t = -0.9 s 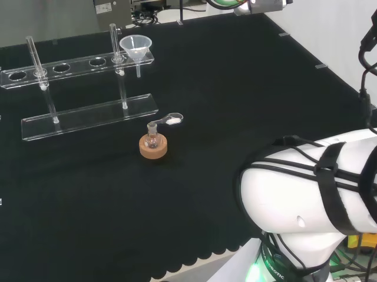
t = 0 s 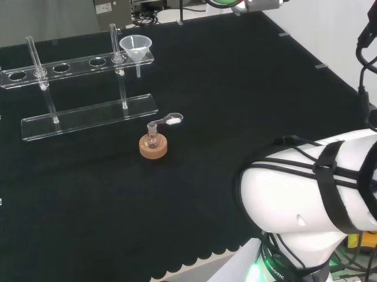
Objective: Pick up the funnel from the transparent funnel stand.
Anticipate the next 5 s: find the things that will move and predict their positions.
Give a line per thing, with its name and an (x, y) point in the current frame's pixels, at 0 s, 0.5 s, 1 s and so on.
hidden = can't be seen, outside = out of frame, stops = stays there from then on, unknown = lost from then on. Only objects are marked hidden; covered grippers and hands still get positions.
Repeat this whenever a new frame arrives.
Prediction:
robot's hand: outside outside outside outside outside (135, 7) (123, 19) (117, 25) (116, 34) (114, 37) (117, 41)

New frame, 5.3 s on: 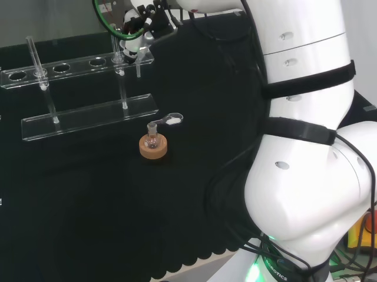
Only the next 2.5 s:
translucent plastic funnel: (136, 50) (136, 50) (136, 50) (136, 40) (136, 25) (140, 16)
robot's hand: (119, 41) (117, 43) (121, 45) (122, 41) (120, 21) (126, 8)

